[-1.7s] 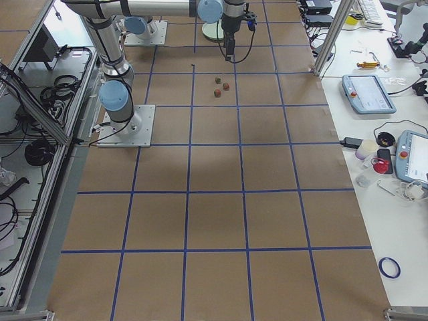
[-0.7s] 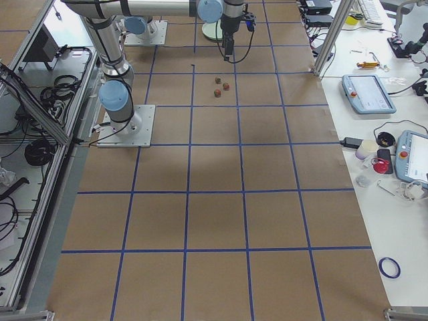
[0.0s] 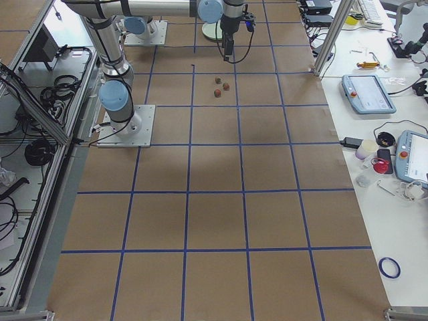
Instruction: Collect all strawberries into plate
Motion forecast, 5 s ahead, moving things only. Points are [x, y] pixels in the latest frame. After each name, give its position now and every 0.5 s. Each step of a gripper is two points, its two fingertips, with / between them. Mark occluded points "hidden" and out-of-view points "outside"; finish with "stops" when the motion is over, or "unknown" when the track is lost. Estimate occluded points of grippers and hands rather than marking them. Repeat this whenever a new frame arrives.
red strawberry: [217, 93] [217, 93] [217, 93] [217, 93] [217, 93] [219, 92] [223, 87] [225, 81] [223, 71] [221, 61] [221, 63]
robot's right gripper: [224, 48]/[226, 61] [221, 51]/[225, 63] [219, 62]/[225, 75] [214, 77]/[221, 89] [214, 82]/[222, 94] [214, 87]/[219, 95] [217, 89]/[220, 94] [230, 76]/[233, 80] [228, 60]/[231, 64] [220, 58]/[223, 62] [219, 61]/[222, 65]

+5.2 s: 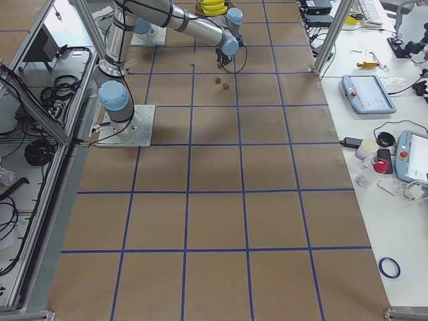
red strawberry: [226, 86] [226, 86] [226, 86] [226, 86] [226, 86] [226, 86] [226, 86] [226, 86] [233, 78] [233, 65] [227, 54]
robot's right gripper: [219, 61]/[222, 66] [220, 50]/[227, 61] [231, 56]/[239, 67] [230, 67]/[236, 79] [226, 77]/[231, 88] [221, 81]/[225, 92] [223, 83]/[226, 92] [223, 84]/[226, 91] [230, 80]/[231, 84] [234, 61]/[236, 65] [224, 50]/[226, 54]

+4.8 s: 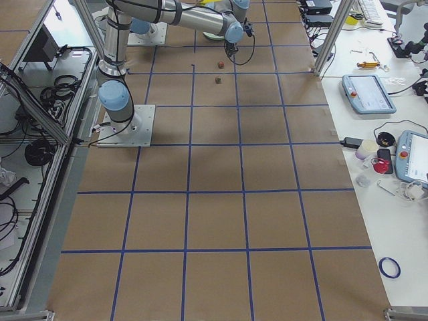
red strawberry: [229, 55] [225, 53] [221, 51] [221, 51] [221, 51] hidden hidden hidden hidden hidden [221, 51]
dark strawberry with green top: [218, 80] [218, 80] [218, 80] [218, 80] [218, 80] [218, 80] [218, 80] [218, 80] [218, 80] [225, 71] [231, 63]
robot's right gripper: [227, 52]/[229, 56] [221, 50]/[223, 54] [219, 52]/[221, 57] [218, 47]/[223, 57] [223, 44]/[229, 55] [221, 58]/[228, 69] [214, 71]/[221, 81] [212, 72]/[219, 83] [214, 76]/[219, 83] [219, 76]/[222, 80] [231, 60]/[234, 64]

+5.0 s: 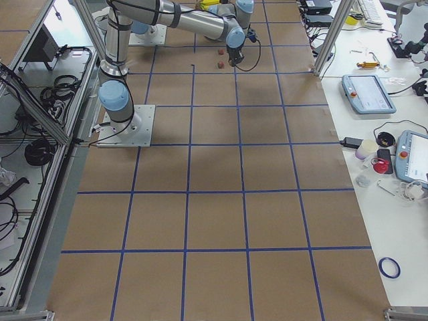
dark strawberry with green top: [231, 63] [228, 60] [224, 56] stops
robot's left gripper: [221, 4]/[222, 13] [221, 4]/[222, 13] [221, 4]/[222, 13] [221, 5]/[222, 13] [221, 5]/[223, 13] [222, 6]/[224, 14] [225, 13]/[226, 21] [228, 26]/[228, 34] [226, 38]/[225, 46] [224, 44]/[222, 51] [221, 47]/[219, 53]
robot's right gripper: [230, 62]/[233, 65] [226, 51]/[229, 55] [222, 51]/[224, 55] [219, 55]/[222, 59] [219, 46]/[226, 57] [225, 42]/[231, 53] [228, 44]/[233, 56] [229, 47]/[232, 59] [231, 52]/[233, 65] stops

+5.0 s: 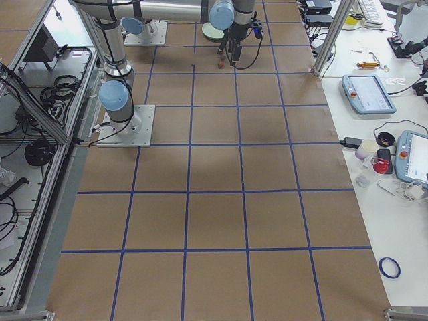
robot's left gripper: [221, 47]/[219, 53] [219, 50]/[218, 52] [223, 36]/[222, 39] [221, 19]/[220, 21] [220, 22]/[218, 24] [225, 17]/[221, 23] [228, 24]/[225, 32] [226, 39]/[226, 46] [222, 51]/[222, 57] [221, 56]/[221, 60] [225, 51]/[225, 53]

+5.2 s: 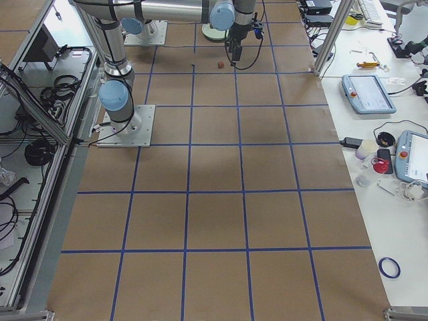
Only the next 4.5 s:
robot's left gripper: [227, 41]/[227, 44] [225, 25]/[224, 28] [220, 24]/[218, 27] [226, 21]/[223, 29] [226, 33]/[227, 41] [221, 48]/[225, 55] [218, 58]/[222, 65] [218, 62]/[220, 66] [224, 52]/[225, 55] [227, 32]/[227, 35]

